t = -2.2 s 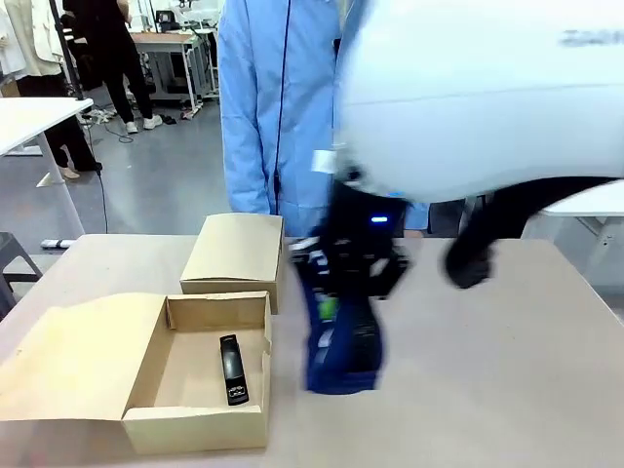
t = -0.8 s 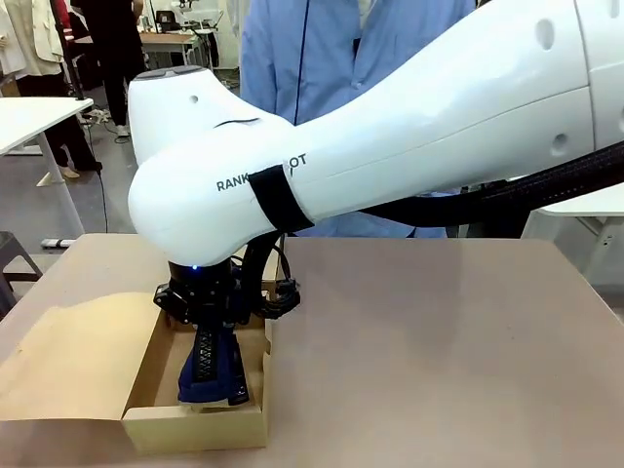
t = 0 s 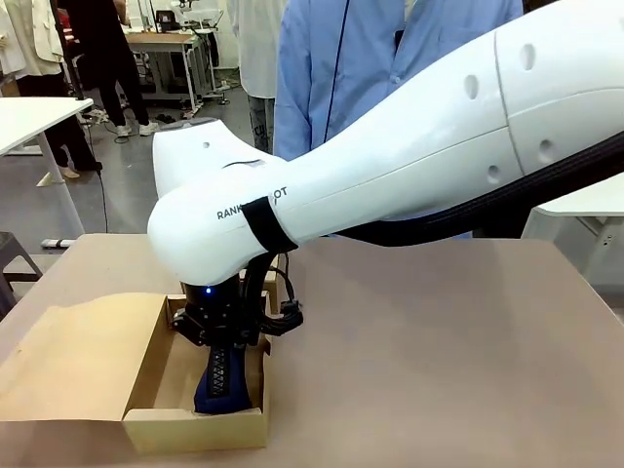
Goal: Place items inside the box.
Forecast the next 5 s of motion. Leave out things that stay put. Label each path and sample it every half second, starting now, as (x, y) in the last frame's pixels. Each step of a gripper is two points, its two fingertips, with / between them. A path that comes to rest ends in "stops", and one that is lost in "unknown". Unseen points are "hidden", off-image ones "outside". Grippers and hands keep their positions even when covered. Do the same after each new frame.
robot's right gripper: (226, 360)/(223, 360) (231, 366)/(221, 367) (239, 365)/(214, 366) (252, 359)/(200, 361) (257, 340)/(200, 342) (309, 309)/(250, 304) (304, 312)/(245, 308) (383, 237)/(343, 192) (579, 260)/(598, 192) (563, 315)/(584, 266) (578, 298)/(601, 245)

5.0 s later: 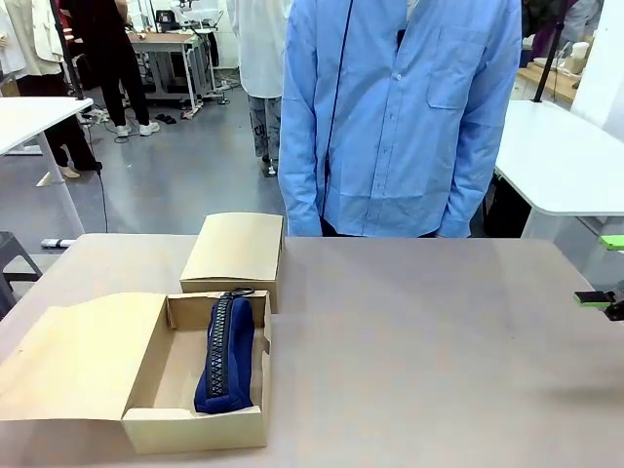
cardboard box with hinged lid: (147, 369) (147, 369) (147, 369) (147, 369) (147, 369) (147, 369) (147, 369) (147, 368) (145, 366) (147, 355) (167, 351)
robot's left gripper: outside outside outside/(4, 228) outside/(19, 257) outside/(7, 262) outside/(10, 272) outside/(5, 311) (16, 381)/(33, 339) (42, 375)/(66, 334) (33, 327)/(64, 288) (124, 283)/(137, 251)

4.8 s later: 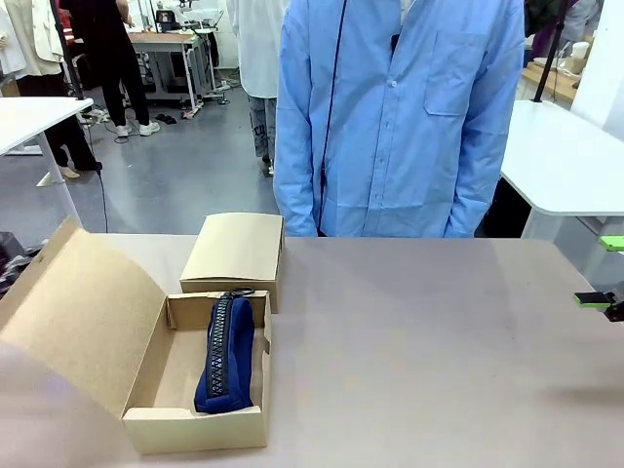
cardboard box with hinged lid: (148, 348) (183, 354) (184, 354) (199, 361) (202, 366) stops
robot's left gripper: (80, 297)/(101, 261) (149, 278)/(158, 248) (148, 276)/(156, 245) (179, 286)/(192, 253) (222, 321)/(239, 285) (231, 338)/(245, 299) (237, 352)/(251, 310) (220, 334)/(236, 292) (138, 262)/(159, 235) (106, 262)/(117, 271) (74, 237)/(100, 267)

